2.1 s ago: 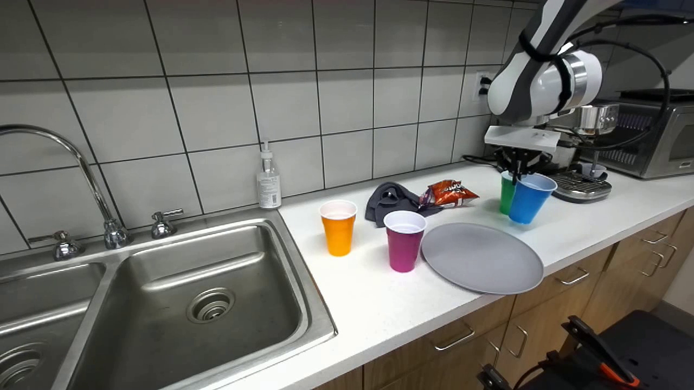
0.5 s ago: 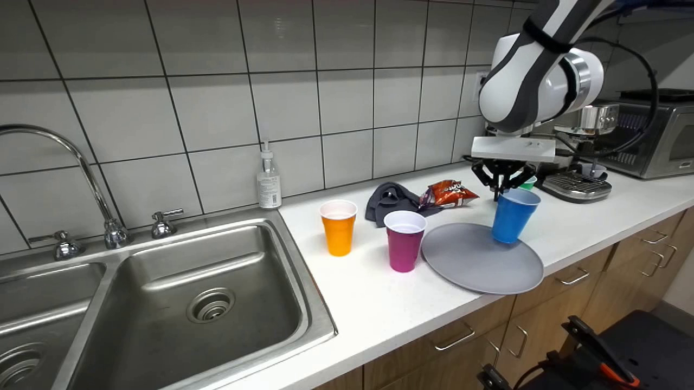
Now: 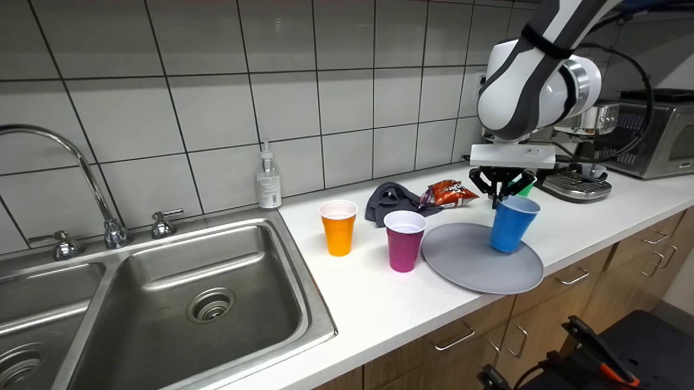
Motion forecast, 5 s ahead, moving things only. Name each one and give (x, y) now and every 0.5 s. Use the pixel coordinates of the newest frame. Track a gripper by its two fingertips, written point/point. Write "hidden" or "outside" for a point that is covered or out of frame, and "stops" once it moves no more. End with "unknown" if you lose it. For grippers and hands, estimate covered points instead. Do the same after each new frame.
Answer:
gripper: (498, 207)/(495, 207) (509, 207)/(484, 206) (515, 192)/(474, 189) (523, 183)/(482, 179) (524, 175)/(485, 171) (518, 172)/(482, 169) (510, 171)/(477, 168) (510, 170)/(478, 167) (514, 172)/(483, 169) (514, 176)/(482, 173) (510, 180)/(488, 178)

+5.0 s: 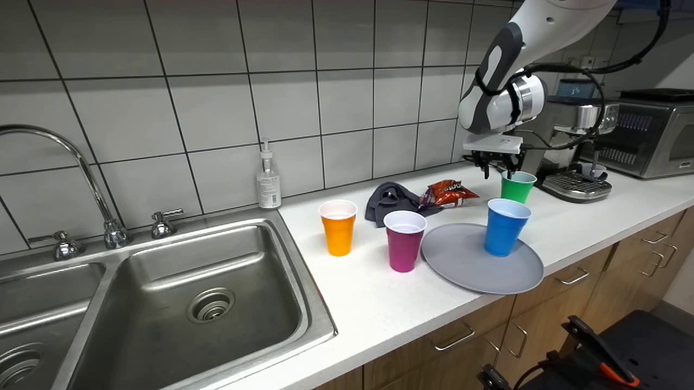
green plastic cup: (515, 192) (515, 192) (517, 189) (514, 182) (506, 178) (496, 176) (481, 180) (468, 186) (461, 192) (456, 199) (457, 210)
gripper: (510, 180)/(488, 178) (505, 180)/(501, 179) (507, 176)/(506, 176) (506, 168)/(504, 168) (499, 162)/(497, 162) (485, 162)/(484, 162) (470, 165)/(468, 165) (454, 171)/(453, 171) (445, 178)/(443, 178) (440, 184)/(439, 185) (441, 196)/(440, 196)

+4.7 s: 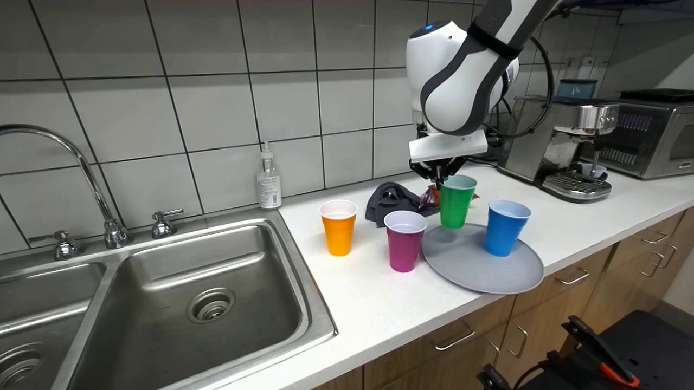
green plastic cup: (455, 202) (458, 214) (460, 219) (461, 220) (459, 222) stops
gripper: (440, 187)/(438, 188) (442, 200)/(440, 200) (442, 205)/(441, 205) (444, 205)/(442, 205) (442, 207)/(440, 208) (442, 208)/(438, 208) (450, 203)/(426, 207) (451, 192)/(414, 196) (444, 187)/(407, 191) (445, 192)/(406, 197) (452, 199)/(413, 205)

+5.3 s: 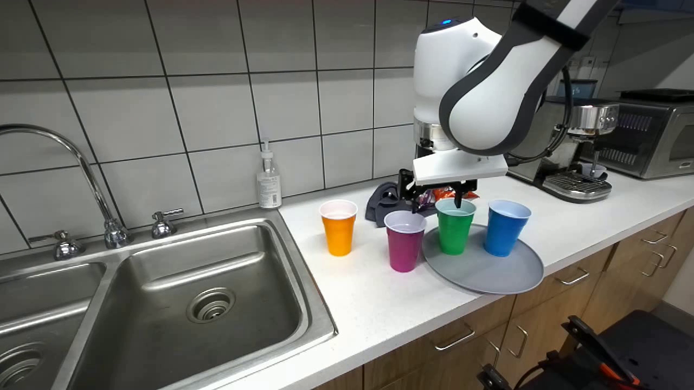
purple plastic cup: (404, 241) (404, 241) (404, 241) (404, 241) (404, 241) (406, 243) (405, 242) (410, 237) (417, 231) (428, 226) (443, 228)
gripper: (454, 204)/(414, 211) (450, 210)/(411, 217) (452, 218)/(412, 226) (453, 228)/(413, 235) (448, 234)/(414, 238) (434, 237)/(423, 238) (424, 232)/(422, 232) (423, 227)/(421, 227) (429, 217)/(427, 217) (448, 213)/(446, 213) (463, 216)/(460, 216)

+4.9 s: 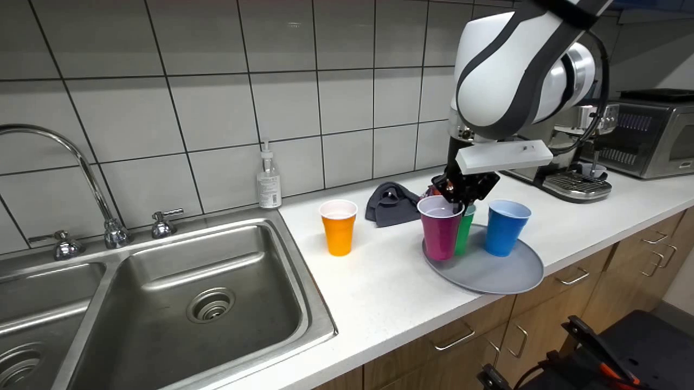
purple plastic cup: (440, 226) (451, 230) (460, 231) (467, 232) (471, 235) (475, 238) (479, 240) (484, 240) (489, 240) (493, 240) (496, 240)
gripper: (460, 214)/(457, 214) (470, 218)/(468, 218) (479, 217)/(477, 218) (486, 218)/(484, 218) (489, 220)/(487, 221) (493, 223)/(491, 224) (499, 224)/(496, 225) (504, 226)/(502, 227) (510, 226)/(507, 226) (514, 225)/(512, 226) (517, 226)/(514, 226)

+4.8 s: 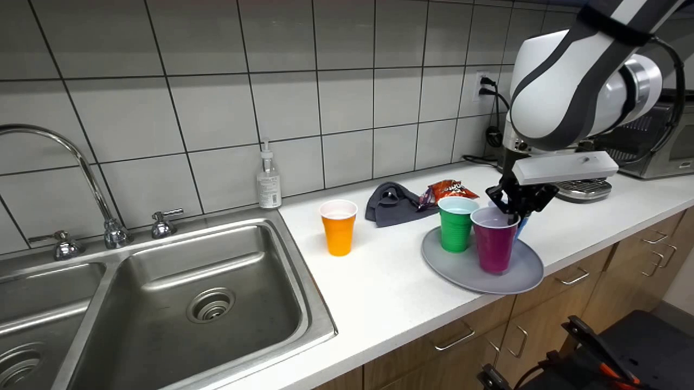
gripper: (515, 225)/(513, 226) (521, 226)/(518, 226) (524, 228)/(518, 228) (536, 225)/(506, 228) (543, 221)/(501, 226) (542, 219)/(500, 224) (538, 212)/(496, 216) (527, 200)/(486, 204) (506, 195)/(466, 201) (485, 195)/(447, 203) (466, 200)/(427, 208)

